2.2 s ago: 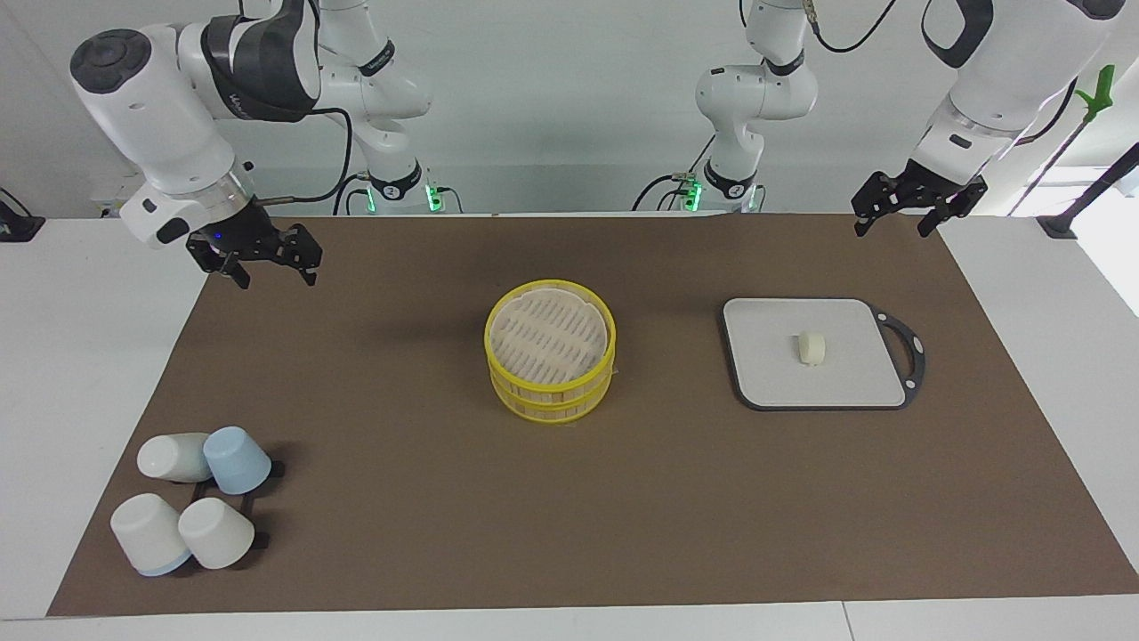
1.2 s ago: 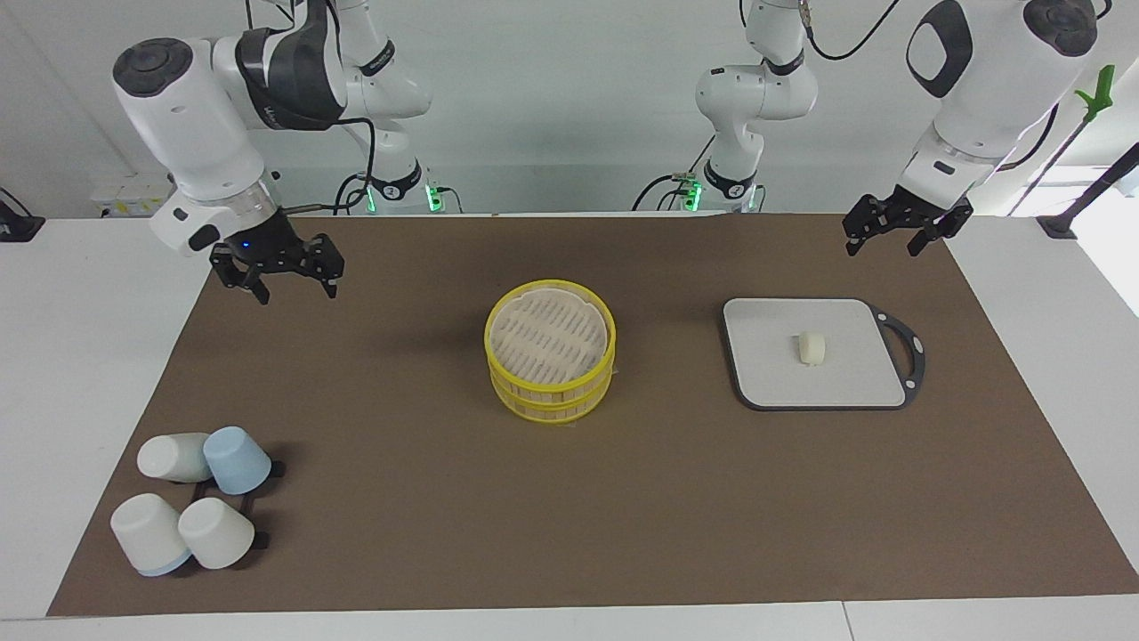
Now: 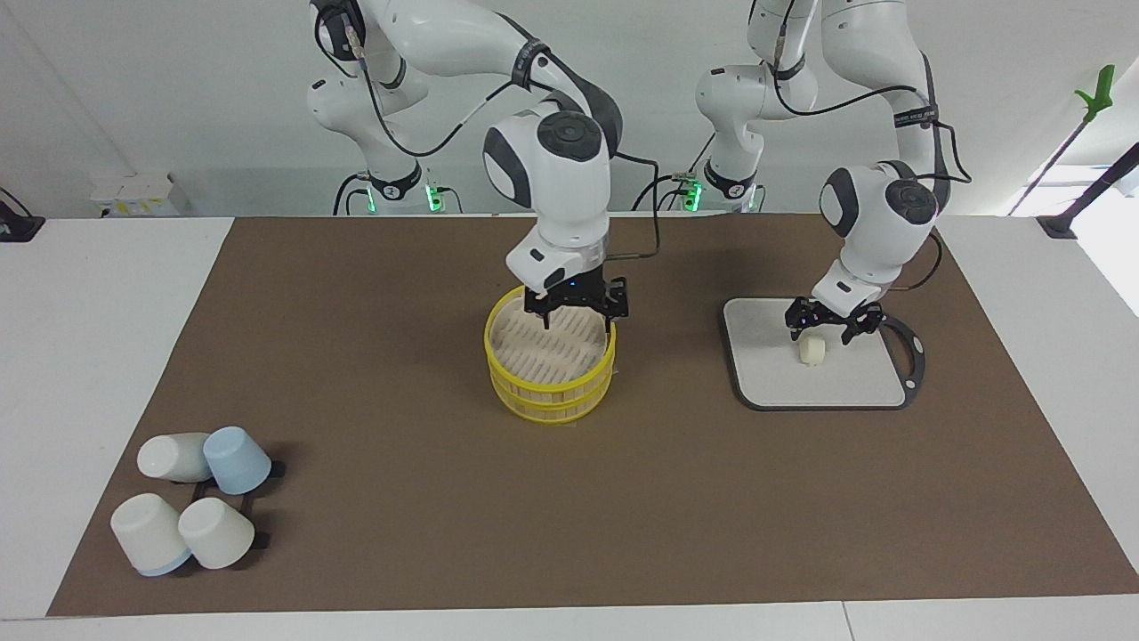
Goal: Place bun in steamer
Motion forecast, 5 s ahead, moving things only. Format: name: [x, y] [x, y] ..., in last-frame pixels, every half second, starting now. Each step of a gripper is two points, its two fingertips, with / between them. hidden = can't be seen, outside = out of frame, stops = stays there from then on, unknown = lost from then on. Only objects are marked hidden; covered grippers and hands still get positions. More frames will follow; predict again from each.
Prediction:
yellow-rimmed bamboo steamer lid: [550, 340] [550, 340] [550, 340] [543, 344] [490, 368] [365, 414] [304, 424] [309, 424] [313, 422] [359, 404] [467, 362]
small white bun: [812, 349] [812, 349] [812, 349] [818, 344] [820, 330] [747, 319] [603, 331] [559, 349] stops
robot's left gripper: [797, 339]/[844, 342] [793, 346]/[836, 349] [802, 351]/[820, 353] [806, 348]/[821, 349] [826, 327]/[843, 329] [733, 316]/[751, 314] [575, 334]/[594, 333] [546, 352]/[565, 351] [532, 350]/[572, 346] [594, 325]/[643, 316] [751, 286]/[803, 279]
robot's right gripper: [550, 327]/[605, 330] [583, 334]/[636, 336] [592, 338]/[640, 338] [605, 347]/[614, 347] [562, 364]/[567, 364] [442, 395]/[448, 394] [384, 400]/[390, 399] [389, 399]/[395, 398] [392, 398]/[397, 397] [410, 395]/[415, 394] [540, 355]/[545, 355]

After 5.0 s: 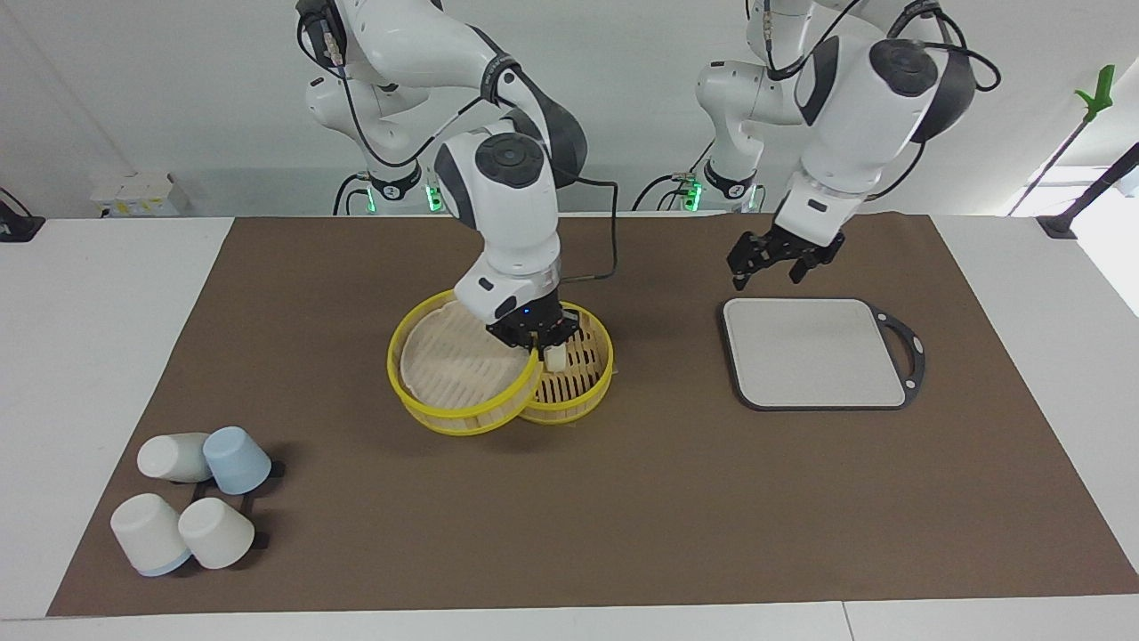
yellow-rimmed bamboo steamer lid: [464, 363] [525, 343] [541, 344] [547, 342] [552, 339] [558, 335] [555, 335] stops
robot's left gripper: [744, 287]/[796, 280] [836, 273]/[890, 270] [840, 268]/[894, 265] [856, 247]/[913, 243] stops
robot's right gripper: [535, 357]/[540, 357] [591, 346]/[596, 346] [606, 347]/[611, 347] [608, 349]/[613, 349] [610, 346]/[614, 346] [617, 338]/[621, 338] [613, 339]/[618, 339] [610, 343]/[615, 343] [608, 346]/[614, 345] [579, 346]/[624, 347] [451, 347]/[513, 343]

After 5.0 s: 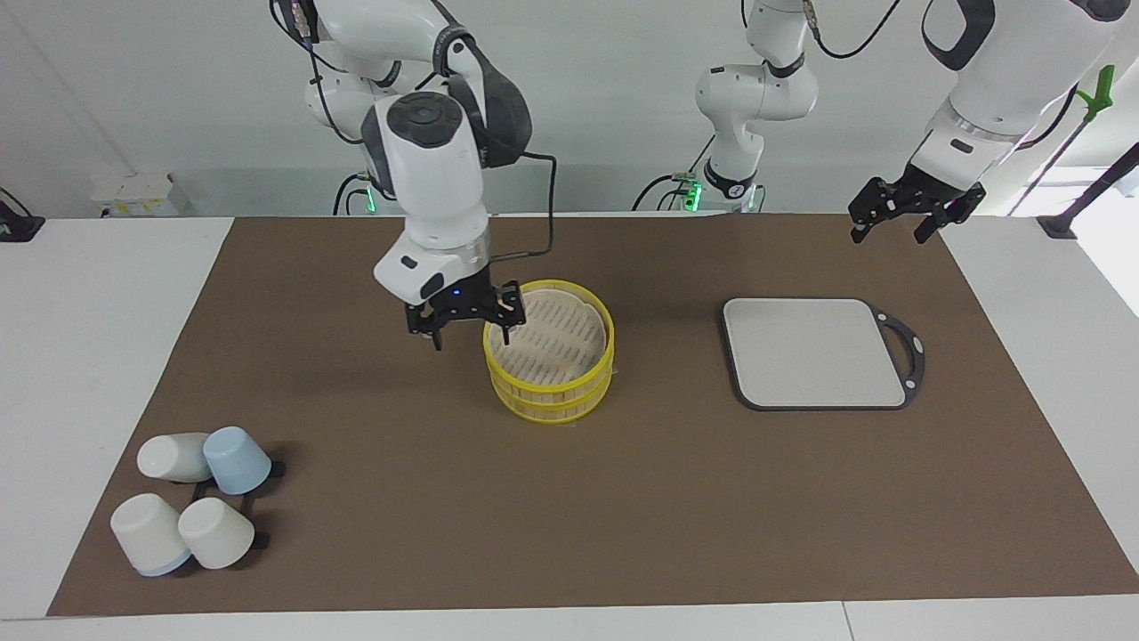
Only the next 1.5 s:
robot's right gripper: [440, 346]/[502, 342] [312, 319]/[378, 310] [266, 292]/[328, 289] [246, 288]/[309, 286]

